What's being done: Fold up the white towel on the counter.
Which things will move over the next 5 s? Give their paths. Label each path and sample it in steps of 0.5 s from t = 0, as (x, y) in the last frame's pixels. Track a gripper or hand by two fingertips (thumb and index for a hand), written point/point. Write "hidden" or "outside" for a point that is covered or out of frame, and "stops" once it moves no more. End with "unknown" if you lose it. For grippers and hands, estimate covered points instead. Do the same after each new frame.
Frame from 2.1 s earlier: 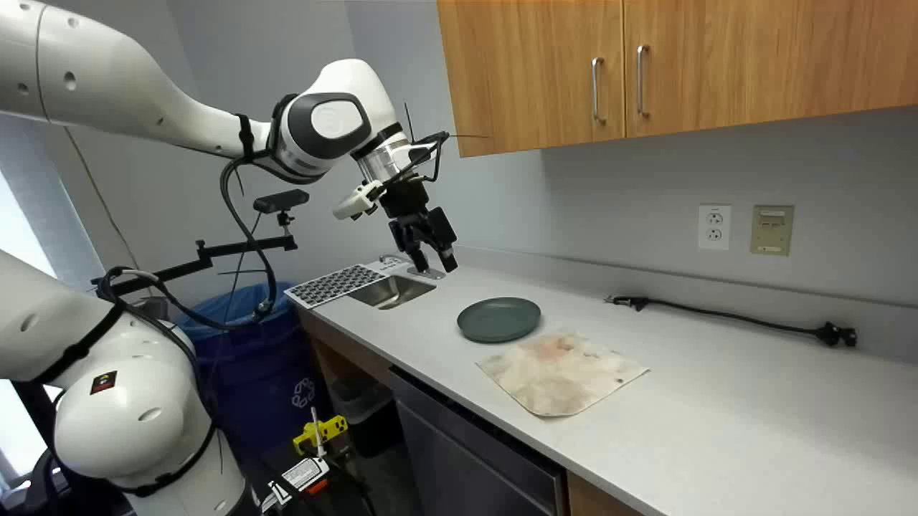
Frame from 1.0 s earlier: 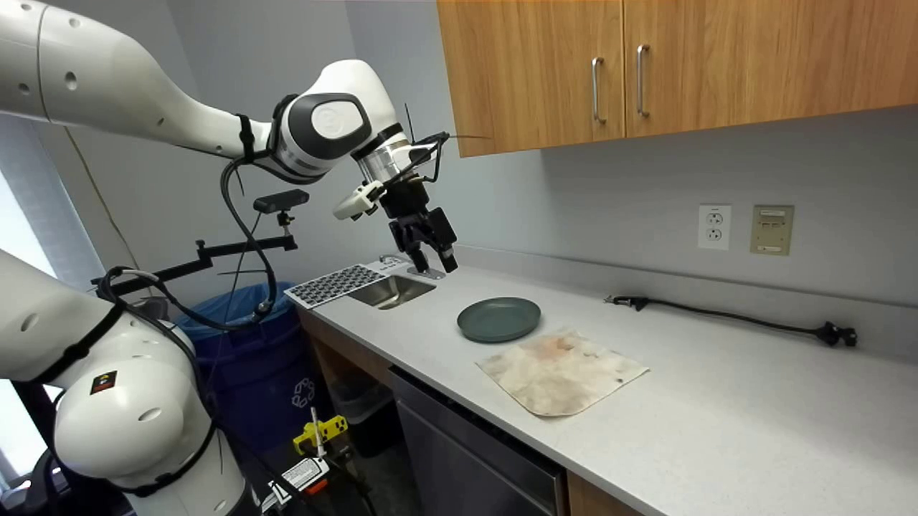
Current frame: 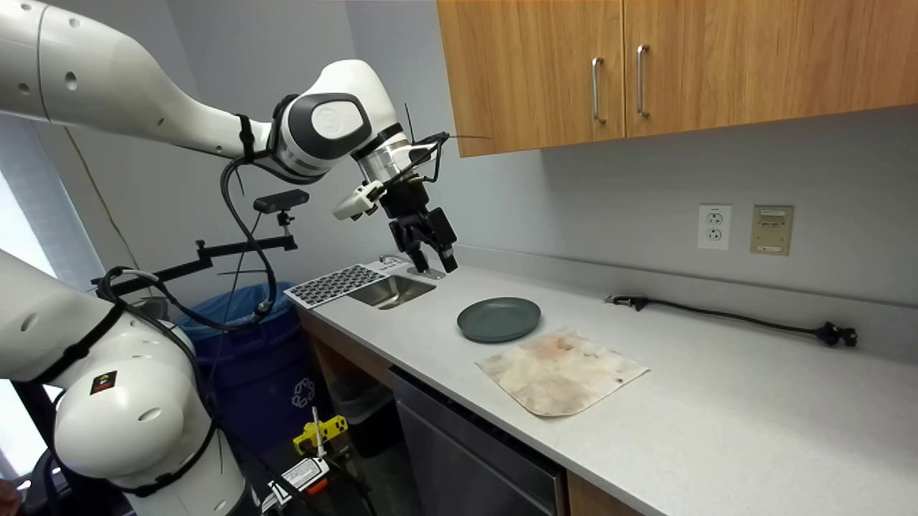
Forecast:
operator's hand: (11, 484)/(20, 499) (8, 495)/(18, 507) (9, 492)/(21, 506) (6, 475)/(13, 490) (6, 412)/(7, 433) (5, 378)/(4, 398) (8, 383)/(11, 401) (15, 386)/(28, 402) (24, 376)/(44, 387) (33, 367)/(60, 373) (17, 404)/(37, 423)
gripper: (453, 269)/(427, 270) (453, 269)/(427, 270) (453, 270)/(426, 271) (451, 272)/(425, 271) (450, 272)/(425, 271) (479, 246)/(455, 246) (499, 246)/(475, 245) (507, 264)/(484, 261) (518, 332)/(498, 321) (520, 342)/(501, 331) (516, 356)/(502, 340)

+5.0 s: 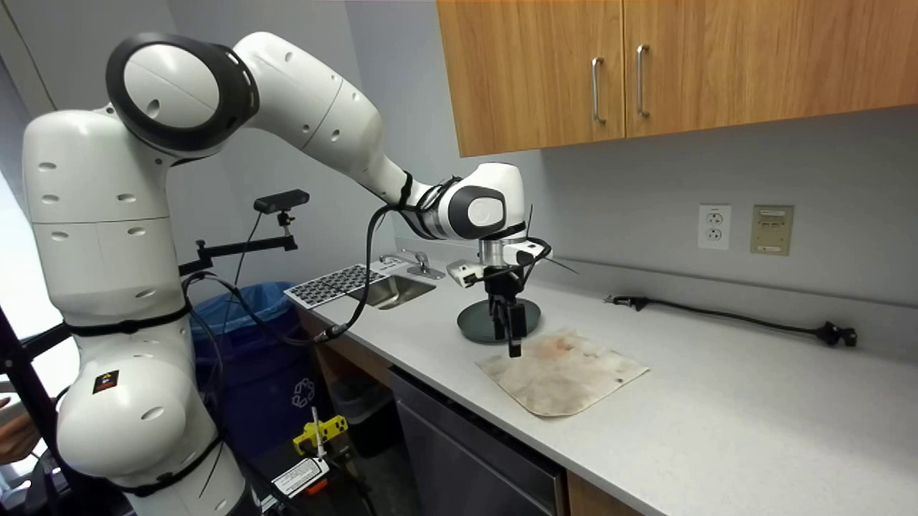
stained white towel: (561, 371) (561, 371) (561, 371) (561, 371) (561, 371) (561, 371) (561, 372) (563, 376) (562, 387) stops
operator's hand: (17, 404)/(37, 423) (7, 439)/(42, 443) (11, 464)/(52, 472) (27, 464)/(59, 477) (40, 465)/(65, 482) (36, 474)/(65, 486) (34, 471)/(64, 484) (28, 460)/(60, 475) (10, 438)/(29, 450) outside outside
gripper: (516, 356)/(502, 340) (522, 385)/(513, 362) (528, 408)/(527, 379) (531, 422)/(533, 392) (546, 423)/(547, 393) (552, 428)/(554, 398) (557, 427)/(558, 406) (562, 417)/(562, 415) (558, 422)/(558, 421) (542, 424)/(542, 423) (542, 388)/(541, 387)

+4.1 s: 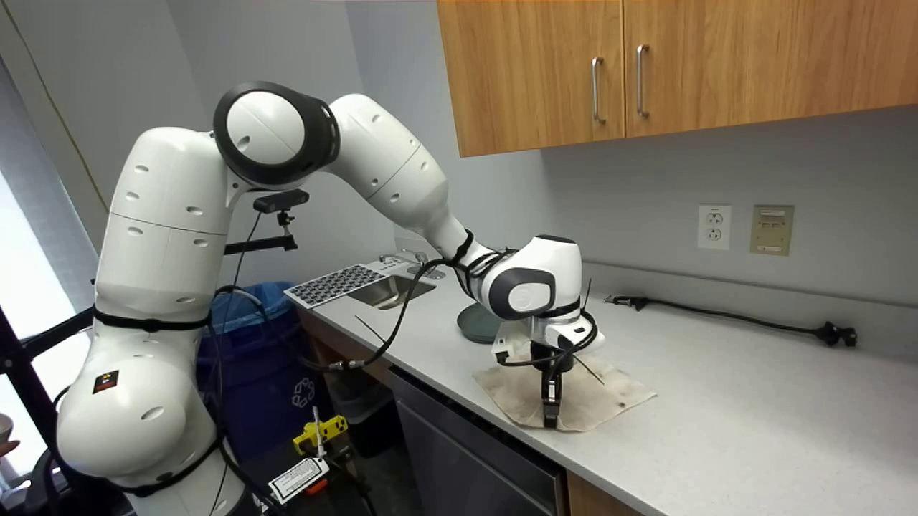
operator's hand: (4, 431)/(19, 443) outside outside outside outside outside outside (66, 370)/(76, 391) (57, 377)/(74, 391) (37, 388)/(63, 396) (17, 395)/(46, 407)
gripper: (551, 427)/(551, 426) (543, 416)/(543, 415) (540, 382)/(540, 381) (544, 369)/(544, 369) (559, 358)/(559, 358) (564, 356)/(564, 356) (563, 359)/(559, 349) (563, 349)/(556, 332) (547, 355)/(543, 337) (516, 372)/(519, 353) (498, 382)/(504, 361)

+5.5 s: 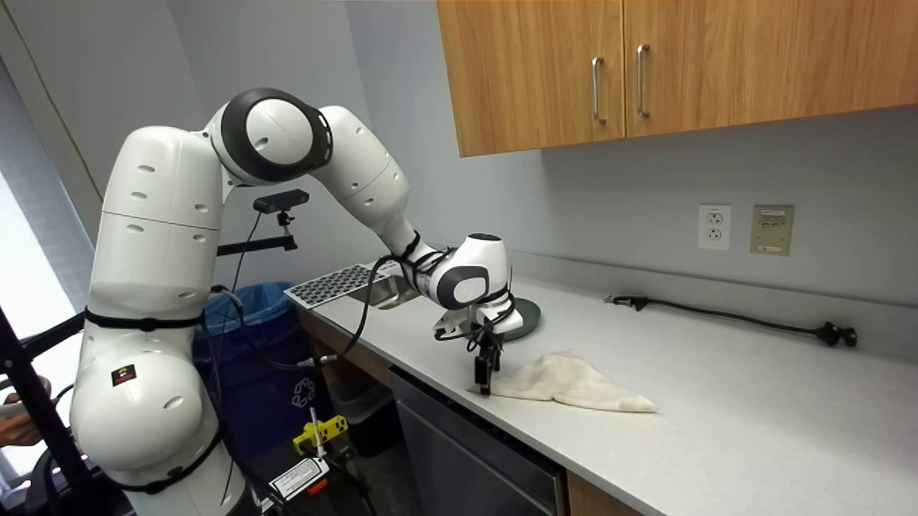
stained white towel: (561, 384) (555, 384) (550, 383) (540, 382) (535, 382) (547, 385) stops
operator's hand: (14, 397)/(43, 409) (18, 383)/(45, 391) (21, 368)/(47, 374) (33, 367)/(57, 376) (55, 387)/(73, 405) (61, 392)/(75, 410) (54, 384)/(75, 397) (46, 376)/(75, 383) (39, 383)/(70, 389) (31, 403)/(62, 413) (23, 423)/(54, 436)
gripper: (487, 393)/(495, 371) (487, 395)/(493, 378) (490, 386)/(491, 383) (463, 366)/(464, 365) (486, 365)/(486, 364) (530, 372)/(530, 371) (547, 384)/(548, 381) (549, 393)/(553, 379) (542, 374)/(547, 357) (515, 371)/(520, 358) (512, 396)/(517, 385)

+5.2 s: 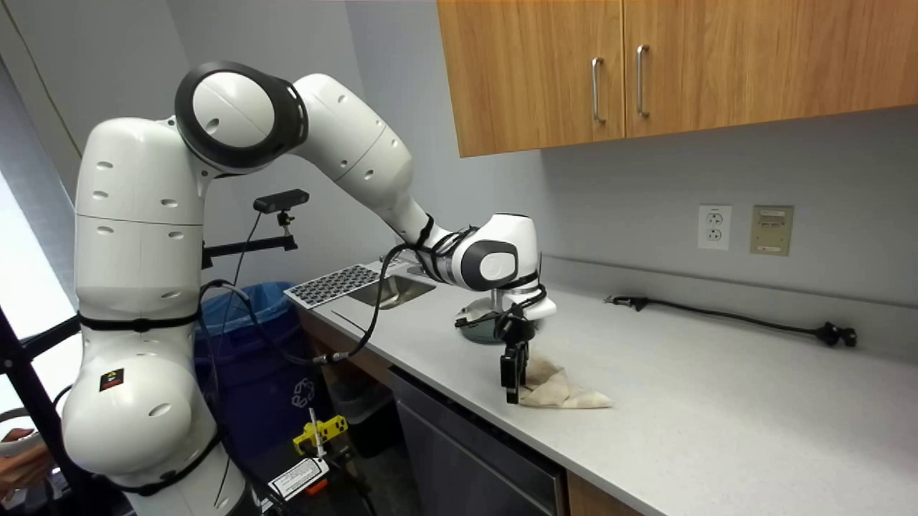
operator's hand: (20, 431)/(50, 446) (20, 437)/(51, 451) (25, 441)/(56, 458) (34, 449)/(62, 467) (25, 443)/(55, 458) (14, 422)/(41, 433) (50, 424)/(66, 441) (65, 423)/(78, 444) (67, 421)/(79, 440) (59, 404)/(76, 416) (47, 386)/(72, 388)
gripper: (514, 402)/(521, 385) (518, 409)/(525, 387) (520, 409)/(524, 398) (525, 408)/(527, 400) (532, 411)/(532, 408) (535, 407)/(535, 407) (548, 386)/(548, 386) (565, 380)/(565, 380) (588, 386)/(588, 386) (593, 386)/(594, 379) (579, 377)/(582, 358)

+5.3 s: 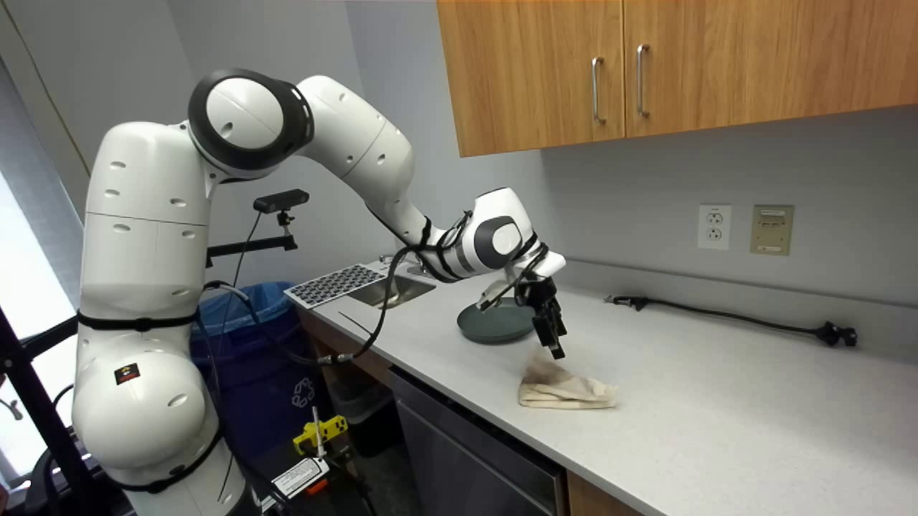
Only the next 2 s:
gripper: (562, 357)/(564, 336) (523, 317)/(515, 300) (500, 293)/(487, 280) (483, 294)/(471, 280) (482, 296)/(471, 281)

